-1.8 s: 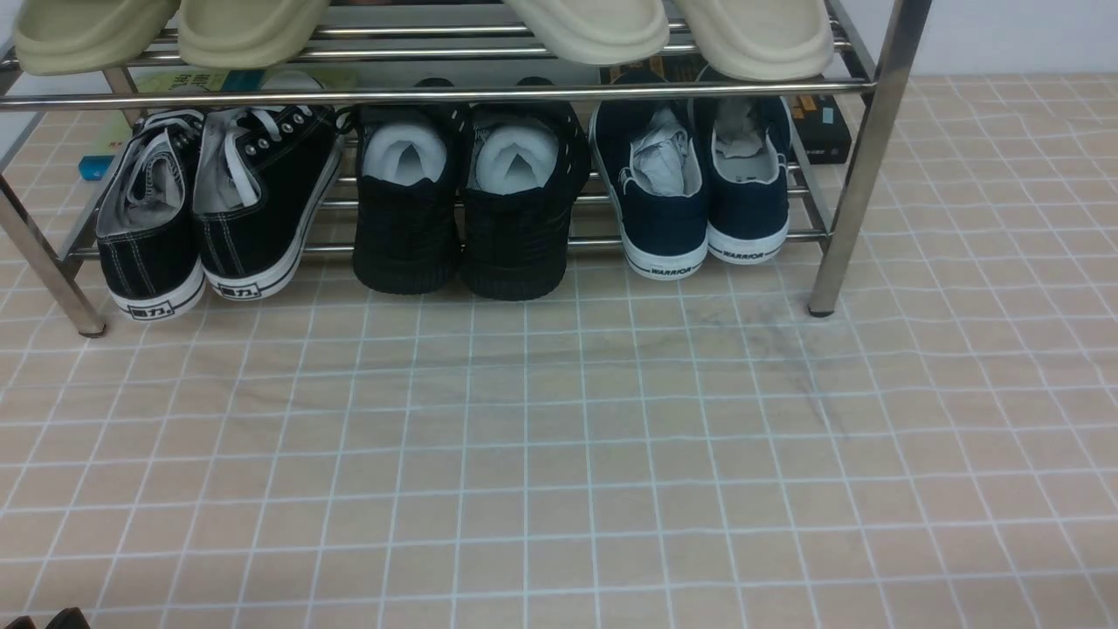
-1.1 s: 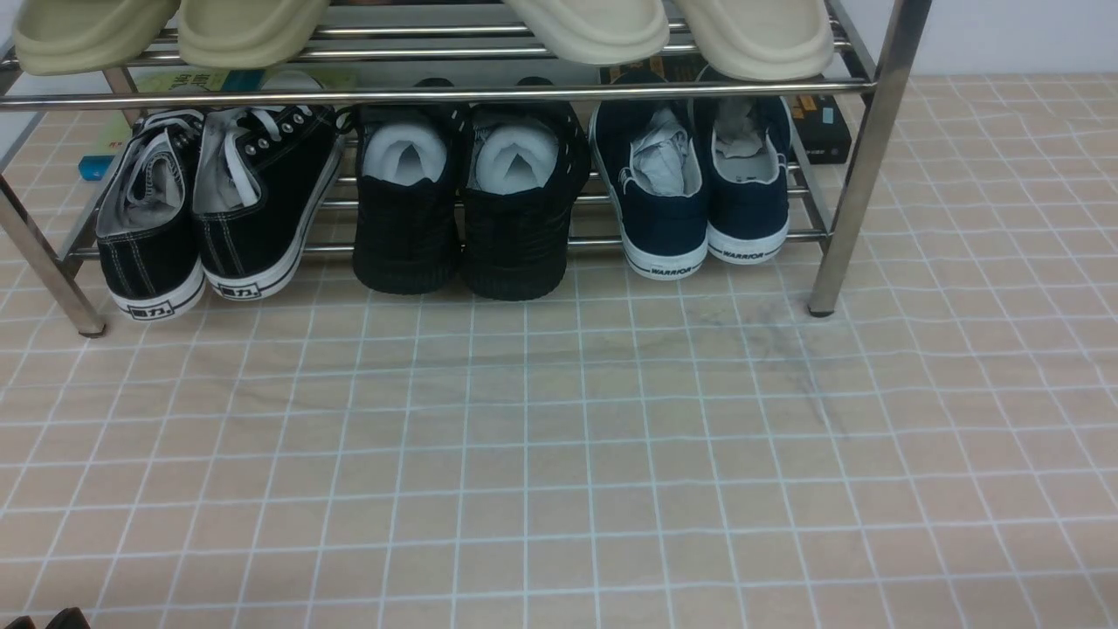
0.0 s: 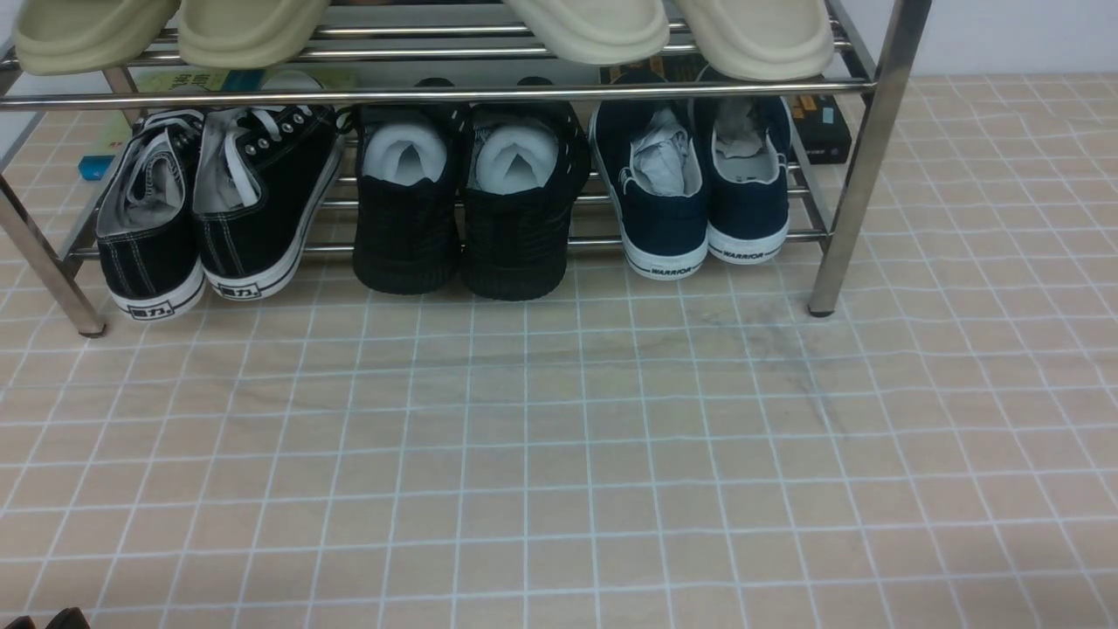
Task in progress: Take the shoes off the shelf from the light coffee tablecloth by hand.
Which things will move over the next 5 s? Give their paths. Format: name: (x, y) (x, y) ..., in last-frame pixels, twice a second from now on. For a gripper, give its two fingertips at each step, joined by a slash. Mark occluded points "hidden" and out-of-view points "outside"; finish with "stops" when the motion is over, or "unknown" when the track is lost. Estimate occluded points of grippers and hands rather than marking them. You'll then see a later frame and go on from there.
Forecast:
navy slip-on shoe: (650, 178) (650, 178) (650, 178) (650, 178) (650, 178) (650, 179) (652, 183) (665, 198) (694, 265) (678, 417) (610, 524)
robot's right gripper: outside outside (1077, 462)/(1079, 462) (723, 344)/(726, 343) (641, 204)/(690, 189) (593, 193)/(660, 169) (614, 225)/(656, 204) (661, 235)/(668, 231) (649, 225)/(657, 222) (676, 434)/(686, 429) (589, 557)/(600, 551)

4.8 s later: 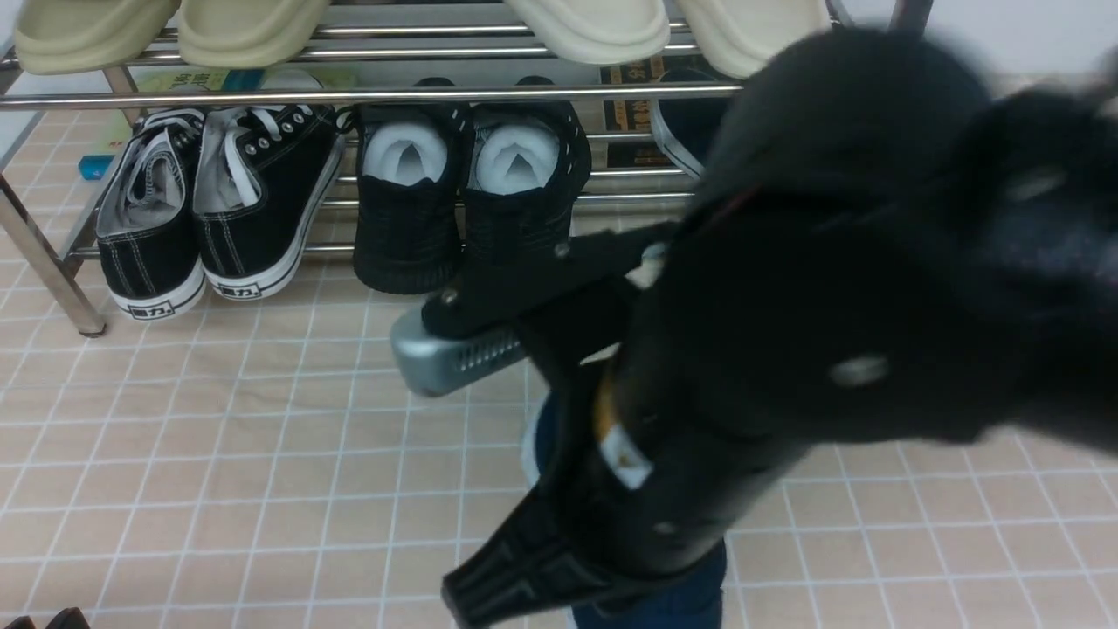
navy slip-on shoe: (629, 524) (577, 515) (527, 478) (539, 476) stops
navy slip-on shoe: (744, 175) (744, 175) (744, 175) (744, 175) (744, 175) (744, 175) (744, 175) (744, 175) (745, 177) (752, 201) (745, 286)
robot's right gripper: (591, 571)/(602, 564) (547, 551)/(557, 546) (476, 499)/(486, 494) (482, 526)/(494, 521) (468, 544)/(541, 507) (586, 259)/(587, 259) (753, 218)/(777, 209) (740, 202)/(793, 175) (722, 229)/(769, 200) (756, 241)/(760, 238) (760, 359)/(766, 357)

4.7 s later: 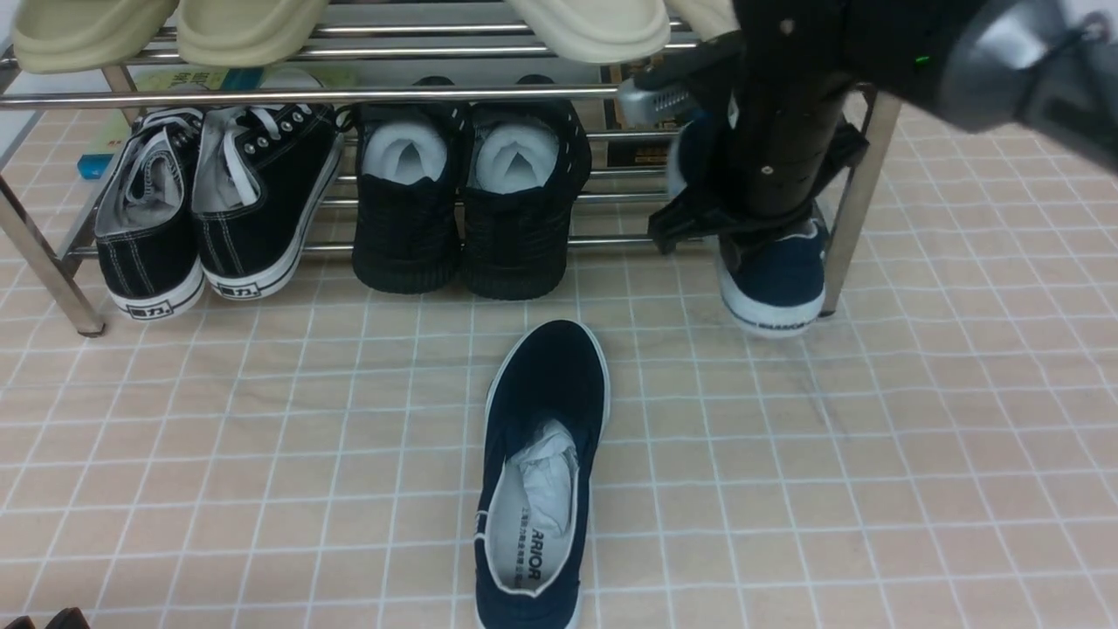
navy slip-on shoe: (753, 222) (738, 343) (716, 436) (688, 444) (676, 455) (673, 468) stops
robot's right gripper: (736, 260)/(741, 258) (783, 468)/(789, 466) (694, 483)/(700, 480) (655, 489)/(662, 487) (623, 498)/(646, 492) (594, 471)/(670, 440) (888, 288)/(889, 288) (1051, 518)/(1052, 518) (984, 591)/(985, 589) (982, 600)/(984, 597) outside

